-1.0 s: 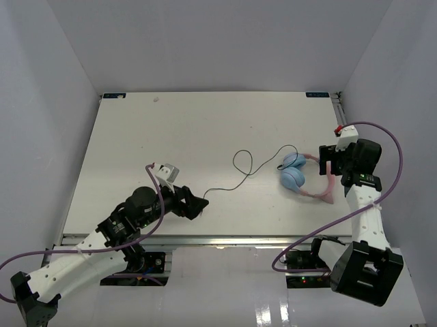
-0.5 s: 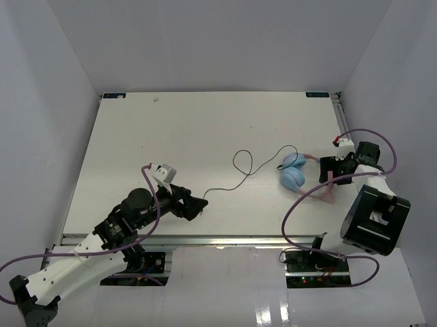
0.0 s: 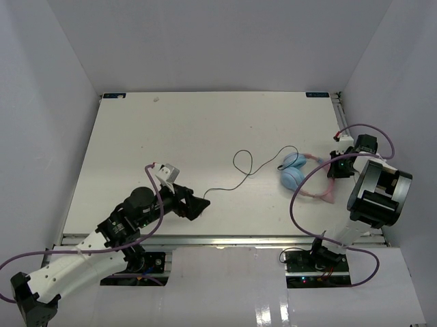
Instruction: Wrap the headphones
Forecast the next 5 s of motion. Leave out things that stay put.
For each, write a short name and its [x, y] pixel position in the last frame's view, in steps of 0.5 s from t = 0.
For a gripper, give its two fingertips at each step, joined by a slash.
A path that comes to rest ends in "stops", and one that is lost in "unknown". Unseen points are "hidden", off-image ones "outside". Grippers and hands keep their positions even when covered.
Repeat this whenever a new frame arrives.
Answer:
pink and blue cat-ear headphones: [307, 176] [301, 158] [297, 154] [294, 145] [294, 139] [293, 120] [290, 143] [267, 175] [260, 182] [262, 159] [264, 142]
thin black headphone cable: [251, 170] [254, 170] [257, 185] [260, 181] [260, 173] [264, 161] [265, 174] [253, 174] [240, 182] [255, 160] [259, 143]
robot's left gripper: [194, 191]/[210, 201] [216, 177]/[229, 195] [244, 152]/[256, 173] [257, 177]/[263, 195] [275, 181]/[279, 194] [281, 194]/[281, 194] [293, 192]/[293, 192] [269, 154]/[269, 154] [241, 155]/[241, 155] [244, 168]/[247, 175] [256, 168]/[263, 183]
robot's right gripper: [328, 176]/[330, 175] [325, 147]/[327, 146] [319, 136]/[321, 134] [319, 122]/[322, 120] [318, 120]/[320, 119] [327, 111]/[330, 111] [317, 139]/[319, 138] [286, 154]/[288, 153] [274, 159]/[276, 157] [277, 134]/[278, 133] [284, 117]/[286, 116]

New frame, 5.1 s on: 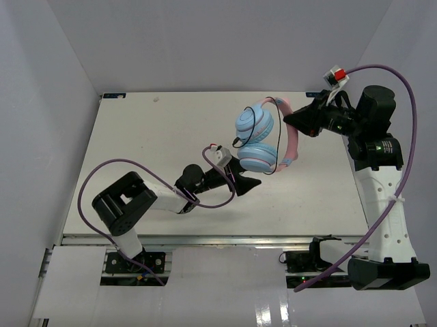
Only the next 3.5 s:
pink and blue cat-ear headphones: [265, 137] [265, 132] [271, 143] [274, 164] [265, 184] [260, 198] stops
thin black headphone cable: [260, 138] [259, 134] [264, 147] [266, 169] [259, 188] [253, 201] [253, 197] [250, 195]
robot's left gripper: [255, 167]/[261, 181] [266, 167]/[266, 167] [278, 197]/[278, 197] [271, 182]/[271, 182] [252, 170]/[255, 175] [239, 166]/[243, 178] [225, 157]/[233, 174] [206, 154]/[223, 170]
robot's right gripper: [284, 117]/[286, 115] [285, 114]/[286, 113] [296, 114]/[298, 114] [298, 147]/[300, 146] [276, 171]/[278, 169] [275, 180]/[276, 179] [276, 180]/[278, 179] [279, 171]/[295, 162]

